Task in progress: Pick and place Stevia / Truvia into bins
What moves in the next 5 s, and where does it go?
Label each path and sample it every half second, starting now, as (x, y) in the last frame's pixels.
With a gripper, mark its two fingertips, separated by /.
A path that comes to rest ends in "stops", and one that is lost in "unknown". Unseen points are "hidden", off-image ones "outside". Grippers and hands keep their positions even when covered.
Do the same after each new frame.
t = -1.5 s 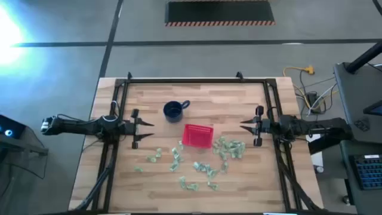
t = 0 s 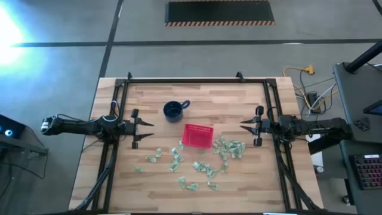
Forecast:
robot's left gripper: (154, 127)/(154, 134) (154, 127)/(154, 134) (153, 124)/(153, 131) (153, 123)/(153, 130) (155, 123)/(154, 129) (157, 133)/(156, 140) (158, 144)/(159, 150) (158, 146)/(159, 153) (159, 149)/(159, 155) (160, 151)/(160, 154) (174, 144)/(174, 144)
robot's right gripper: (240, 126)/(240, 123) (240, 126)/(240, 123) (240, 126)/(240, 124) (240, 126)/(240, 124) (239, 126)/(239, 124) (240, 125)/(240, 123) (233, 129)/(233, 127) (229, 132)/(228, 127) stops

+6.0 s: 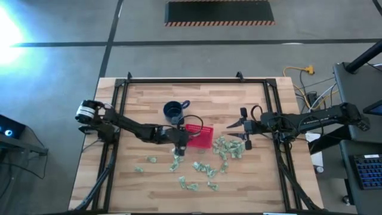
green sweetener packet: (236, 147) (236, 147) (236, 147) (228, 145) (220, 144) (207, 138) (202, 136) (204, 140) stops
green sweetener packet: (152, 159) (152, 159) hidden hidden hidden hidden hidden hidden hidden hidden (177, 156)
robot's left gripper: (192, 132)/(193, 137) (181, 142)/(181, 149) (176, 150)/(175, 157) (175, 151)/(174, 158) (174, 150)/(173, 157) (168, 147)/(168, 154) (167, 147)/(166, 154) (153, 153)/(154, 159) (150, 155)/(150, 162) (153, 157)/(153, 157) (178, 148)/(178, 148)
robot's right gripper: (227, 134)/(227, 129) (234, 143)/(234, 140) (237, 146)/(237, 144) (236, 147)/(236, 146) (229, 143)/(229, 143) (207, 137)/(207, 137) (202, 133)/(202, 130) (206, 138)/(206, 133) (211, 147)/(210, 142) (228, 161)/(228, 157) (237, 161)/(238, 159)

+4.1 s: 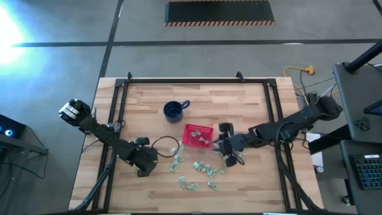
green sweetener packet: hidden hidden (179, 154) (188, 144) (195, 136) stops
green sweetener packet: hidden hidden hidden hidden hidden (242, 148) (242, 148) (242, 148) (242, 146) (242, 144) (225, 139)
robot's left gripper: (150, 155)/(150, 161) (157, 155)/(157, 155) (182, 144)/(182, 144) (189, 128)/(189, 128) (193, 129)/(193, 134) (187, 143)/(186, 149) (183, 157)/(181, 163) (182, 161)/(180, 168) (182, 161)/(179, 168) (181, 162)/(179, 168) (178, 161)/(176, 167)
robot's right gripper: (213, 149)/(212, 144) (232, 164)/(231, 160) (238, 160)/(238, 158) (238, 158)/(238, 156) (239, 153)/(239, 149) (245, 149)/(246, 145) (244, 149)/(246, 142) (243, 148)/(244, 145) (243, 149)/(243, 149) (243, 142)/(243, 142) (226, 137)/(226, 137)

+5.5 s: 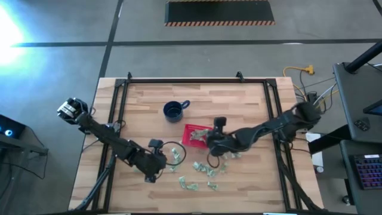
green sweetener packet: (138, 170) (138, 170) hidden hidden hidden hidden (183, 140) (196, 132) (194, 134) (191, 135) (190, 136)
robot's left gripper: (166, 160)/(165, 166) (163, 159)/(163, 165) (146, 160)/(146, 166) (141, 167)/(141, 173) (139, 168)/(139, 172) (148, 162)/(148, 162) (182, 142)/(182, 142) (192, 129)/(192, 130) (193, 128)/(192, 132) (186, 136)/(185, 140) (179, 147)/(178, 152)
robot's right gripper: (209, 131)/(209, 131) (207, 130)/(207, 129) (208, 141)/(208, 137) (211, 156)/(210, 152) (211, 158)/(210, 155) (211, 158)/(210, 154) (215, 156)/(215, 153) (224, 152)/(224, 150) (234, 149)/(235, 146) (236, 151)/(237, 147) (236, 157)/(236, 153)

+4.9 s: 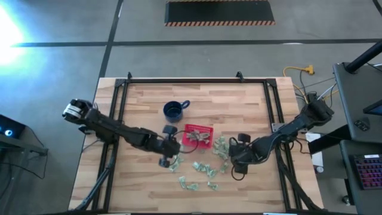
green sweetener packet: hidden hidden hidden (223, 146) (213, 140) (203, 134) (200, 135) stops
robot's left gripper: (180, 145)/(179, 150) (179, 148)/(178, 153) (179, 150)/(178, 155) (177, 151)/(176, 156) (173, 160)/(171, 164) (172, 161)/(171, 166) (172, 161)/(171, 166) (172, 165)/(172, 169) (175, 165)/(174, 170) (174, 164)/(174, 168) (172, 166)/(172, 166)
robot's right gripper: (235, 156)/(236, 152) (237, 157)/(238, 153) (239, 155)/(239, 154) (231, 151)/(231, 151) (212, 136)/(212, 135) (205, 130)/(205, 130) (204, 135)/(205, 130) (208, 142)/(208, 137) (209, 144)/(208, 140) stops

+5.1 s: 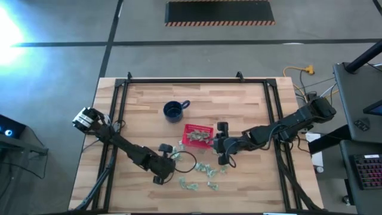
green sweetener packet: (174, 165) (180, 155) (187, 146) (195, 137) (193, 140) stops
robot's left gripper: (172, 166)/(172, 166) (181, 158)/(181, 158) (192, 137)/(192, 137) (192, 135)/(191, 137) (186, 137)/(185, 142) (183, 151)/(182, 156) (179, 155)/(178, 161) (179, 156)/(178, 162) (179, 156)/(178, 162) (174, 154)/(173, 159) (174, 154)/(173, 159)
robot's right gripper: (209, 144)/(209, 141) (209, 144)/(209, 141) (210, 144)/(210, 141) (210, 144)/(210, 141) (228, 151)/(228, 148) (233, 151)/(233, 148) (235, 151)/(236, 147) (236, 151)/(237, 147) (236, 151)/(236, 151) (222, 143)/(222, 143) (209, 131)/(209, 131)

